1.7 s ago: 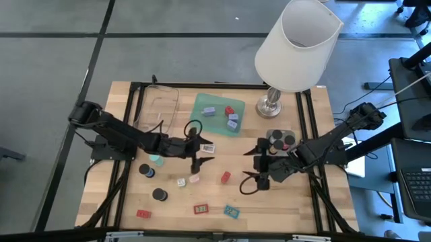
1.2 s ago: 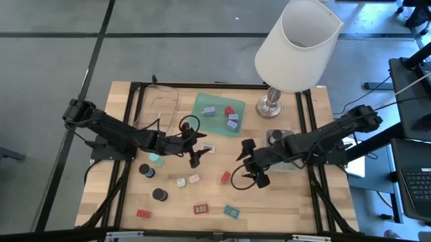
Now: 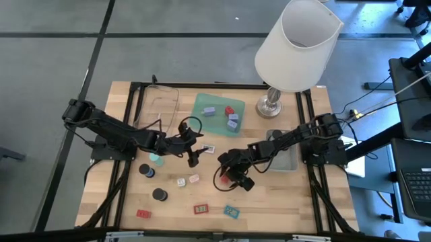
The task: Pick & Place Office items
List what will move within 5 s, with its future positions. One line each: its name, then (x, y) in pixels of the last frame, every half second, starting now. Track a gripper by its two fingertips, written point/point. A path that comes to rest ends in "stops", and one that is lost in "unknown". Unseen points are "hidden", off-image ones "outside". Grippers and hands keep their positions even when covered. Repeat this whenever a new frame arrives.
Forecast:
red pencil sharpener: (226, 177) (225, 171) (221, 126) (221, 119) (222, 124) stops
robot's left gripper: (204, 136)/(208, 148) (203, 136)/(207, 148) (201, 130)/(207, 142) (201, 129)/(206, 141) (201, 129)/(206, 141) (201, 129)/(206, 141) (201, 129)/(206, 141) (202, 151)/(204, 163) (198, 164)/(199, 177) (196, 170)/(198, 182) (195, 172)/(196, 185)
robot's right gripper: (229, 187)/(220, 177) (224, 179)/(221, 174) (217, 128)/(219, 124) (218, 120)/(221, 117) (219, 127)/(222, 124) (221, 128)/(224, 124) (219, 127)/(224, 120) (223, 123)/(230, 114) (224, 133)/(230, 124) (226, 138)/(232, 128) (226, 142)/(233, 131)

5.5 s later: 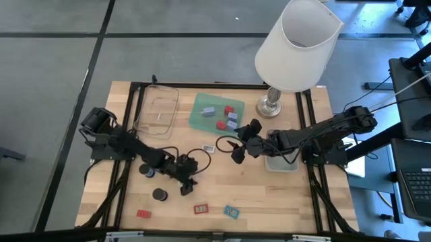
robot's left gripper: (196, 175)/(198, 183) (203, 165)/(204, 169) (201, 114)/(204, 117) (200, 117)/(203, 120) (198, 119)/(201, 121) (198, 118)/(202, 122) (202, 113)/(206, 118) (205, 160)/(205, 168) (191, 172)/(191, 184) (181, 173)/(181, 185) (181, 176)/(181, 187)

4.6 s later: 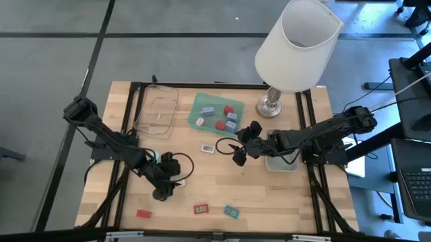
white and green pencil sharpener: (181, 182) (181, 182) (181, 183) (184, 182) (191, 163) (204, 116) (200, 106) (205, 102) stops
robot's left gripper: (180, 173)/(181, 185) (180, 176)/(181, 188) (181, 177)/(181, 189) (184, 183)/(183, 189) (201, 160)/(202, 167) (205, 112)/(208, 117) (201, 103)/(205, 107) (204, 99)/(208, 103) (203, 99)/(208, 103) (205, 96)/(211, 101) (214, 140)/(213, 149)

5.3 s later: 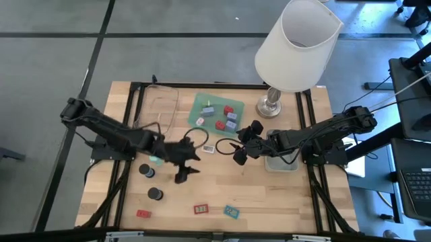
robot's left gripper: (200, 160)/(200, 171) (197, 163)/(196, 175) (204, 147)/(204, 159) (206, 139)/(207, 151) (209, 143)/(209, 154) (209, 145)/(209, 155) (208, 147)/(209, 152) (183, 111)/(188, 115) (162, 100)/(168, 102) (167, 104)/(172, 105) (167, 106)/(173, 107)

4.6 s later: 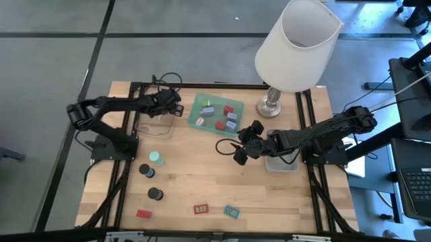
red eraser with dark label: (201, 209) (201, 209) (201, 209) (201, 209) (201, 209) (201, 209) (201, 207) (201, 203) (201, 199) (201, 199) (204, 188)
robot's left gripper: (167, 105)/(172, 107) (167, 105)/(173, 108) (163, 99)/(171, 103) (192, 137)/(194, 143) (202, 184)/(200, 194) (203, 200)/(199, 212) (205, 202)/(201, 214) (204, 199)/(200, 211) (204, 194)/(200, 206) (203, 192)/(199, 203) (203, 190)/(202, 196)

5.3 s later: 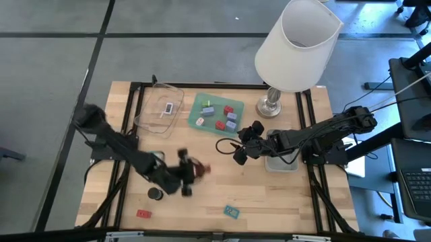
red eraser with dark label: (203, 169) (168, 116) hidden hidden hidden hidden (162, 120) hidden (162, 120) stops
robot's left gripper: (203, 165)/(204, 173) (164, 110)/(170, 113) (158, 109)/(164, 111) (164, 110)/(169, 112) (161, 112)/(167, 114) (162, 109)/(169, 112) (176, 111)/(181, 115) (189, 129)/(192, 135) (189, 136)/(192, 143) stops
robot's right gripper: (231, 143)/(237, 133) (231, 143)/(237, 133) (231, 143)/(237, 133) (231, 143)/(237, 133) (231, 143)/(237, 133) (231, 143)/(237, 133) (231, 154)/(236, 143) (239, 197)/(240, 183) (239, 220)/(237, 206) (233, 221)/(232, 207) (232, 219)/(232, 202)

